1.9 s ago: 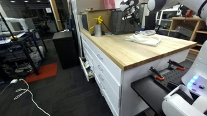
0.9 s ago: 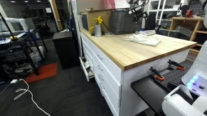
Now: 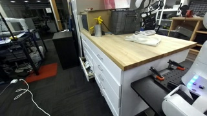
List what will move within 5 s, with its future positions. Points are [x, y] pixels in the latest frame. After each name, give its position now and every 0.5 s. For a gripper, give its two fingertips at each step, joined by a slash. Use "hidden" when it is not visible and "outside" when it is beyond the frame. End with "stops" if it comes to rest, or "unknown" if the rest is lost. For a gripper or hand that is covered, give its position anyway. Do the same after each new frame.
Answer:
cream white cloth: [144, 40] [144, 40] [144, 40] [144, 40] [144, 40] [144, 40] [144, 40] [145, 41] [148, 42] stops
gripper: [153, 27]/[145, 30] [157, 27]/[149, 30] [155, 29]/[146, 31] [150, 33]/[145, 33] [146, 35]/[146, 35] [150, 40]/[149, 40] [152, 43]/[152, 43] [153, 45]/[153, 45] [156, 47]/[156, 47] [155, 41]/[155, 41] [147, 33]/[147, 33]

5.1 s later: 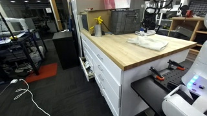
gripper: [146, 33]/[146, 33] [136, 34]/[136, 34] [135, 38]/[135, 38] [132, 41]/[132, 41] [126, 40]/[126, 40] [125, 36]/[125, 36] [138, 30]/[138, 30] [149, 30]/[149, 30] [155, 33]/[155, 33] [161, 34]/[156, 34] [165, 32]/[155, 32]

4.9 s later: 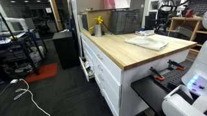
gripper: [164, 32]/[156, 33] [165, 32]/[155, 32] [164, 32]/[154, 32] [154, 30]/[145, 31] [146, 28]/[137, 29] [146, 28]/[137, 29] [141, 30]/[132, 31] [134, 35]/[126, 36] [131, 38]/[124, 39] [130, 40]/[124, 42] [127, 40]/[126, 40]

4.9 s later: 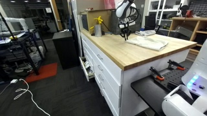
cream white cloth: [148, 43] [144, 43] [139, 43] [136, 43] [135, 43] [135, 43] [136, 43] [137, 43] [137, 43] stops
gripper: [128, 40]/[126, 40] [126, 39]/[125, 39] [116, 36]/[116, 36] [113, 34]/[113, 34] [116, 31]/[116, 31] [120, 33]/[119, 33] [127, 36]/[126, 36] [135, 37]/[135, 37] [139, 37]/[139, 37] [140, 42]/[140, 42] [147, 46]/[146, 46]

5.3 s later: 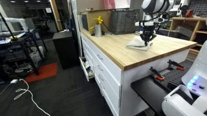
gripper: [146, 46]/[146, 46] [145, 46]/[144, 46] [146, 48]/[146, 48] [147, 48]/[147, 48] [150, 48]/[145, 47] [155, 41]/[145, 39] [153, 39]/[144, 37] [150, 42]/[141, 39] [144, 43]/[140, 41] [142, 40]/[141, 40] [144, 39]/[143, 38]

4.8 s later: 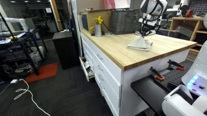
cream white cloth: [140, 44] [142, 44] [143, 44] [144, 44] [144, 44] [144, 45] [144, 45] [144, 45] [142, 45] [141, 44] [138, 43]
gripper: [142, 39]/[142, 39] [147, 39]/[146, 39] [150, 39]/[150, 38] [153, 36]/[152, 36] [156, 36]/[152, 36] [158, 35]/[149, 34] [148, 34]/[144, 34] [145, 40]/[145, 40] [146, 41]/[146, 41] [137, 41]/[137, 41] [131, 40]/[130, 40]

